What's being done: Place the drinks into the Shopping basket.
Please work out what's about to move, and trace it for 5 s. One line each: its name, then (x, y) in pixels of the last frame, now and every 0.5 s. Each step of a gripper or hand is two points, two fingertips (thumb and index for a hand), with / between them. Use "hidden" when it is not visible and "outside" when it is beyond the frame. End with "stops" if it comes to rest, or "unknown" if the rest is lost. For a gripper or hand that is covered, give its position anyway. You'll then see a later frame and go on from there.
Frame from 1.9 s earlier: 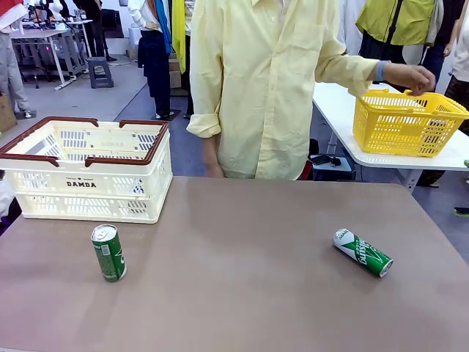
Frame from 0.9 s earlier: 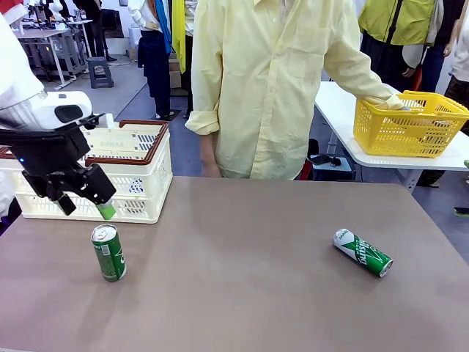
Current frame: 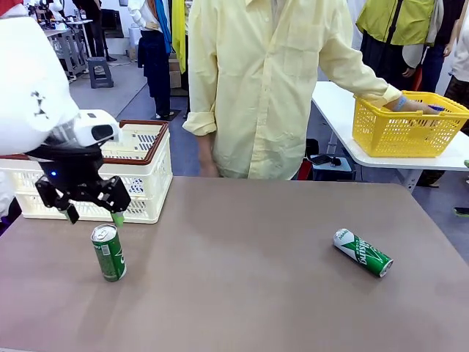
green soda can: (109, 253) (109, 253) (109, 253) (109, 253) (103, 217) (93, 157) (82, 97) (87, 106) (89, 121) (89, 141) (89, 161)
blue drink can: (427, 114) (429, 71) (382, 57) (303, 62) (272, 66) (273, 67) (273, 69) (271, 66) stops
hand on the left: (218, 185)/(213, 193) (218, 185)/(213, 193) (216, 183)/(211, 190) (213, 179)/(207, 186) stops
hand on the right: (427, 111)/(441, 114) (436, 58)/(446, 70) (390, 41)/(390, 57) (308, 49)/(295, 63) (276, 54)/(257, 67) (278, 55)/(258, 69) (279, 56)/(259, 71) (277, 54)/(256, 70) stops
robot's left gripper: (118, 225)/(76, 221) (121, 246)/(82, 242) (124, 249)/(86, 245) (122, 252)/(95, 249) (118, 247)/(95, 244) (50, 147)/(23, 146) (90, 90)/(67, 94) (98, 108)/(76, 112) (99, 114)/(77, 116) (96, 148)/(76, 148) (98, 168)/(79, 168)

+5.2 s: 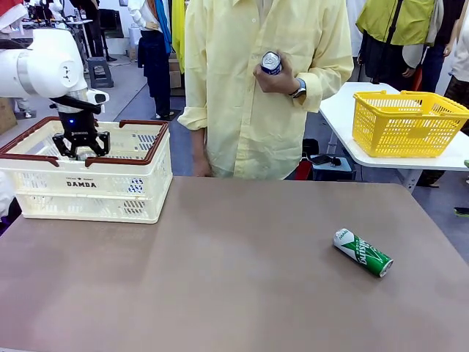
green soda can: (89, 169) (91, 188) (92, 194) stops
blue drink can: (272, 64) (272, 63) (274, 63) (276, 64) (277, 65) (278, 66) (279, 74) (277, 95) (267, 162) (258, 263) (255, 282)
hand on the left: (212, 179)/(206, 187) (212, 179)/(206, 187) (212, 180)/(206, 189) (212, 182)/(206, 190) (210, 182)/(204, 190) (210, 182)/(204, 190) (209, 182)/(203, 190) (208, 180)/(202, 188) (204, 177)/(199, 183) (199, 175)/(193, 178) (196, 173)/(192, 177)
hand on the right: (279, 52)/(256, 67) (278, 51)/(256, 67) (280, 51)/(258, 67) (283, 51)/(261, 67) (284, 51)/(262, 67) (284, 52)/(262, 69) (284, 59)/(264, 77) (280, 81)/(263, 101) (262, 149)/(260, 172) (239, 248)/(260, 271) (246, 253)/(268, 278)
robot's left gripper: (99, 166)/(77, 167) (97, 149)/(65, 151) (56, 73)/(32, 93) outside outside outside stops
robot's right gripper: (454, 209)/(463, 164) (454, 209)/(463, 164) (454, 209)/(463, 164) (454, 209)/(463, 164) (454, 209)/(463, 164) (454, 209)/(463, 164) (421, 209)/(403, 172) (398, 239)/(356, 229) (416, 223)/(376, 213) (418, 225)/(377, 216) outside

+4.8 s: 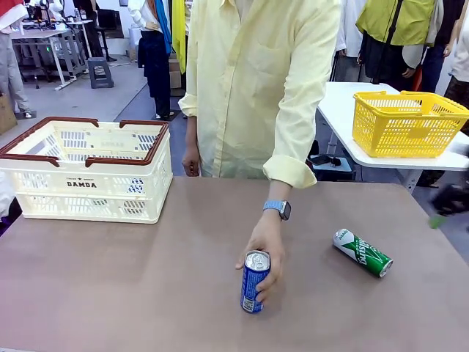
green and white soda can: (363, 252) (363, 252) (363, 252) (363, 252) (363, 252) (363, 252) (363, 252) (363, 252) (364, 251) (356, 244) (314, 214)
hand on the left: (197, 172)/(193, 177) (194, 175)/(190, 178) (198, 181)/(192, 188) (188, 182)/(182, 190) (188, 181)/(182, 189) (185, 180)/(180, 188) (197, 181)/(191, 189) (216, 183)/(210, 191) (219, 181)/(214, 188) (221, 179)/(216, 186) (217, 179)/(212, 187)
hand on the right: (237, 268)/(258, 288) (259, 230)/(284, 263) (278, 168)/(279, 175) (272, 178)/(277, 186) (273, 179)/(278, 187) (271, 179)/(276, 187) (279, 177)/(285, 186) (299, 181)/(304, 190) (304, 183)/(309, 191) (307, 184)/(312, 193) (302, 183)/(306, 191)
robot's right gripper: (468, 233)/(427, 223) outside (446, 224)/(405, 215) (405, 228)/(363, 225) (396, 228)/(358, 227) (363, 217)/(343, 231) (372, 227)/(351, 241) (370, 251)/(349, 264) (366, 257)/(349, 267) (364, 259)/(349, 267) (355, 236)/(336, 242)

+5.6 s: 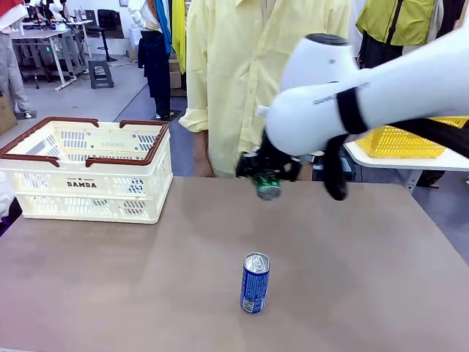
green and white soda can: (265, 180) (240, 198) (215, 216) (211, 223) (211, 229) (212, 234) stops
robot's right gripper: (270, 189)/(246, 187) (221, 207)/(199, 202) (215, 228)/(193, 224) (220, 240)/(198, 239) (221, 240)/(200, 239) (227, 235)/(195, 234) (227, 235)/(195, 234) (227, 206)/(196, 201) (323, 167)/(309, 138) outside outside

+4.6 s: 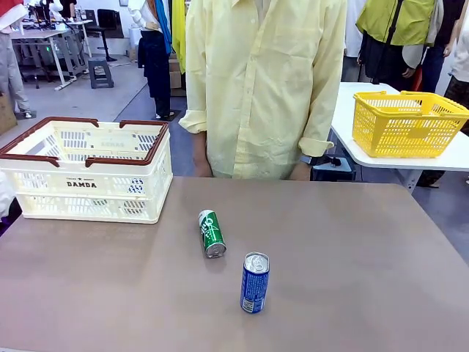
hand on the right: (288, 181)/(293, 190) (288, 181)/(293, 190) (288, 181)/(293, 190) (283, 179)/(288, 188) (281, 178)/(286, 187) (282, 177)/(286, 186) (283, 176)/(287, 184) (284, 177)/(288, 186) (294, 177)/(298, 186) (304, 181)/(309, 190) (304, 182)/(310, 191)
robot's left gripper: outside outside (30, 100)/(14, 138) (193, 129)/(148, 149) (241, 178)/(202, 194) (221, 211)/(184, 212) (227, 212)/(189, 216) (229, 229)/(193, 229) (232, 224)/(197, 229) (230, 226)/(197, 232) (226, 234)/(194, 239)

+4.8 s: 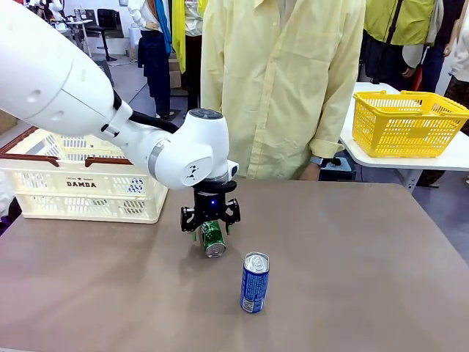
green and white soda can: (212, 234) (212, 234) (212, 217) (201, 194) (172, 162) (143, 129) (122, 118) (115, 143) (115, 163) (118, 174) (119, 185)
hand on the right: (298, 182)/(303, 191) (314, 183)/(319, 192) (308, 182)/(313, 191) (300, 181)/(305, 190) (291, 179)/(296, 187) (281, 177)/(286, 184) (286, 177)/(291, 185) (298, 179)/(303, 187) stops
robot's left gripper: (228, 233)/(196, 238) (227, 235)/(198, 240) (220, 236)/(202, 239) (210, 158)/(188, 161) (142, 104)/(120, 104) (156, 109)/(134, 109) (130, 123)/(110, 121) (125, 153)/(106, 151) (123, 172)/(105, 171) (128, 173)/(110, 172) (132, 168)/(102, 168)

